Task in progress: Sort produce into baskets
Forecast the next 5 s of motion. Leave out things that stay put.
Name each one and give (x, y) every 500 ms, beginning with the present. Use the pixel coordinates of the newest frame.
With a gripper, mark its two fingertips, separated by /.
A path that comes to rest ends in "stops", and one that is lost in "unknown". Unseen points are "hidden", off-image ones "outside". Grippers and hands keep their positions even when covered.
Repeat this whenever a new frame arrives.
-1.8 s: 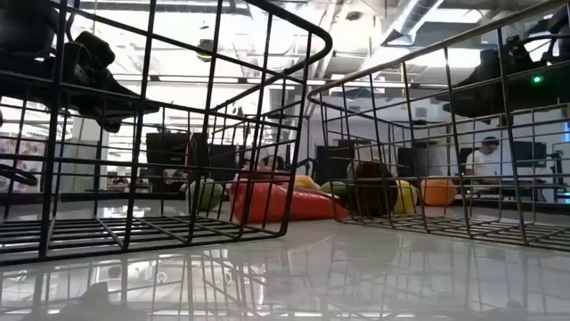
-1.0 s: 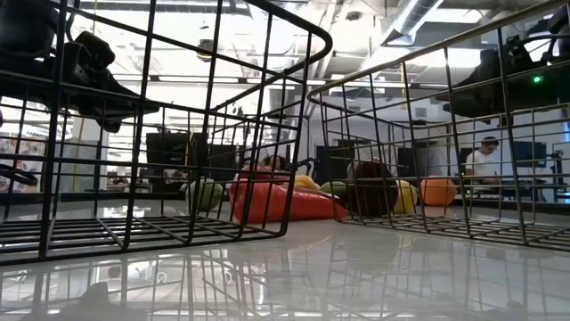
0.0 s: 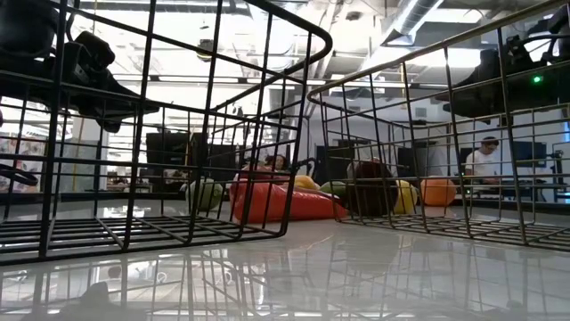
robot's left gripper: (158, 110)/(158, 110) (158, 110)/(158, 110) (158, 110)/(158, 110) (160, 110)/(160, 110) (147, 53)/(147, 53) (152, 14)/(152, 14) (186, 22)/(186, 22) (214, 29)/(214, 29) (207, 39)/(207, 39) (206, 52)/(206, 52) (206, 55)/(206, 55)
robot's right gripper: (435, 100)/(444, 111) (435, 100)/(444, 111) (435, 100)/(444, 111) (435, 100)/(444, 111) (436, 94)/(443, 114) (436, 94)/(443, 116) (423, 88)/(426, 111) (376, 113)/(389, 127) (356, 161)/(370, 166) (343, 182)/(358, 182) (344, 200)/(359, 198)

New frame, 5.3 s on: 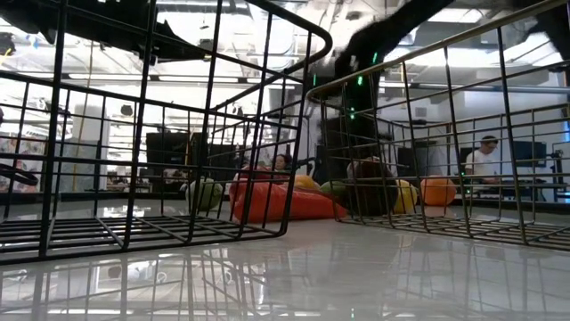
green cucumber: (353, 192) (352, 192) (351, 192) (350, 192) (350, 192) (349, 175) (345, 134) (342, 93) (375, 50) (405, 12) hidden
robot's right gripper: (347, 180)/(362, 176) (342, 161)/(354, 158) (337, 181)/(340, 174) (334, 177)/(341, 173) (340, 202)/(345, 197) (343, 203)/(347, 198) (340, 174)/(342, 173) (330, 94)/(333, 96) (365, 58)/(369, 67) outside/(424, 15) outside

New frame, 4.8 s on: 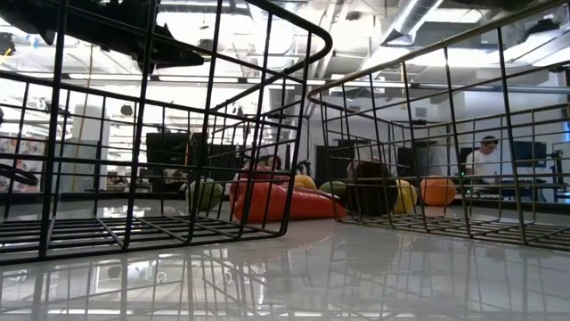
green cucumber: hidden (521, 4) (518, 51) (513, 129) (508, 207) stops
purple sweet potato: hidden hidden hidden hidden hidden hidden hidden (337, 130) (365, 77) (405, 101) (440, 200)
yellow lemon: (399, 197) (399, 197) (399, 197) (399, 197) (399, 197) (399, 197) (399, 197) (414, 196) (423, 196) stops
robot's left gripper: (204, 62)/(204, 62) (206, 50)/(206, 50) (204, 42)/(204, 42) (204, 56)/(204, 56) (203, 64)/(203, 64) (200, 73)/(200, 73) (199, 75)/(199, 75) (199, 73)/(199, 73) (200, 71)/(200, 71) stops
robot's right gripper: outside outside (485, 43)/(488, 71) (410, 48)/(415, 69) (340, 120)/(348, 127) (319, 180)/(327, 180) (320, 208)/(327, 207) (327, 180)/(331, 181) (334, 52)/(336, 63) (416, 118)/(415, 125) (390, 89)/(394, 94)

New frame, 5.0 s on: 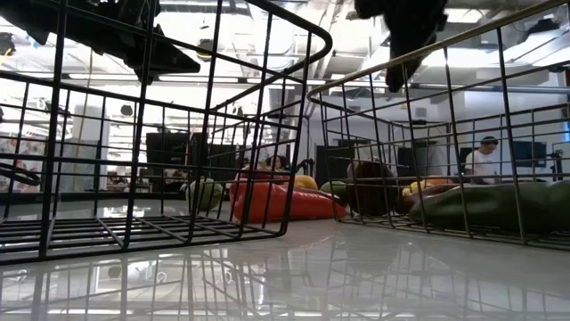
yellow lemon: (423, 196) (423, 196) (423, 196) (423, 196) (422, 196) (421, 195) hidden hidden hidden hidden (183, 191)
robot's left gripper: (201, 69)/(201, 69) (199, 73)/(199, 73) (196, 81)/(196, 81) (197, 78)/(197, 78) (198, 78)/(198, 78) (197, 79)/(197, 79) (198, 77)/(198, 77) (198, 75)/(198, 75) (184, 47)/(184, 47) (184, 50)/(184, 50) (184, 55)/(184, 55)
robot's right gripper: (390, 89)/(394, 94) (395, 121)/(399, 121) (424, 150)/(413, 151) (438, 171)/(416, 168) (442, 182)/(406, 177) (439, 205)/(410, 201) (407, 167)/(388, 160) (302, 41)/(294, 46) outside/(209, 22) (207, 2)/(208, 48) (291, 59)/(287, 75)

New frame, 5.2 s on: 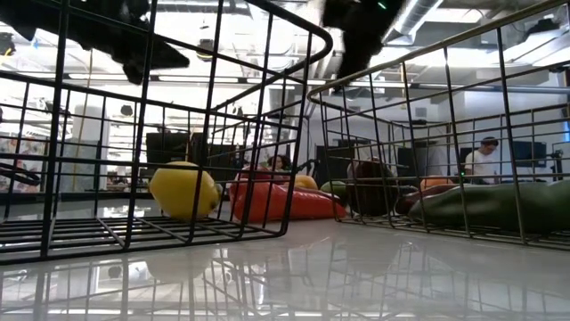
yellow lemon: (183, 191) (184, 191) (186, 191) (189, 191) (192, 192) (193, 192) (193, 192) (193, 192) (195, 192) stops
green artichoke: (203, 194) (203, 194) hidden hidden hidden hidden (228, 80) (201, 28) hidden hidden hidden
robot's left gripper: (191, 66)/(191, 66) (209, 111)/(210, 110) (223, 148)/(211, 149) (225, 187)/(207, 191) (217, 197)/(197, 204) (219, 196)/(206, 203) (237, 87)/(229, 85) (221, 26)/outside (220, 58)/(201, 29) (252, 91)/(254, 82) (260, 161)/(268, 158)
robot's right gripper: (336, 88)/(337, 95) (364, 79)/(373, 88) (356, 66)/(360, 78) (353, 77)/(358, 87) (352, 75)/(357, 85) (351, 70)/(354, 81) (350, 68)/(353, 79) (349, 67)/(352, 78) (349, 66)/(352, 77) (350, 83)/(356, 91) (351, 79)/(357, 87)

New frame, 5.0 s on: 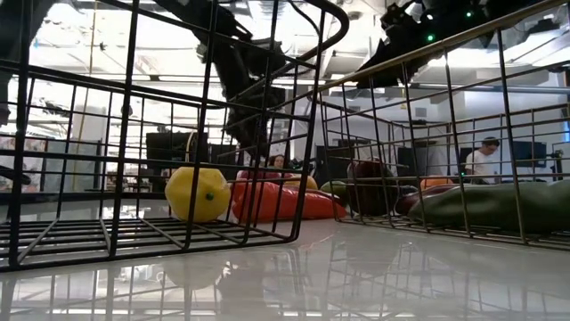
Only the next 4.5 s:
yellow corn cob: hidden hidden hidden hidden (270, 160) (253, 74) (171, 33) (160, 28) (252, 21) (350, 52)
robot's left gripper: (260, 161)/(268, 158) (274, 179)/(284, 178) (267, 191)/(277, 191) (259, 197)/(264, 199) (261, 157)/(263, 158) (243, 81)/(242, 74) (168, 57)/(152, 32) (160, 54)/(142, 27) (255, 40)/(250, 27) (351, 70)/(355, 55)
robot's right gripper: (351, 79)/(357, 87) (358, 65)/(362, 74) (365, 52)/(366, 62) (364, 53)/(366, 63) (365, 53)/(366, 63) (364, 55)/(366, 64) (360, 46)/(364, 56) (357, 50)/(361, 61) (356, 44)/(360, 57) (361, 35)/(365, 47)

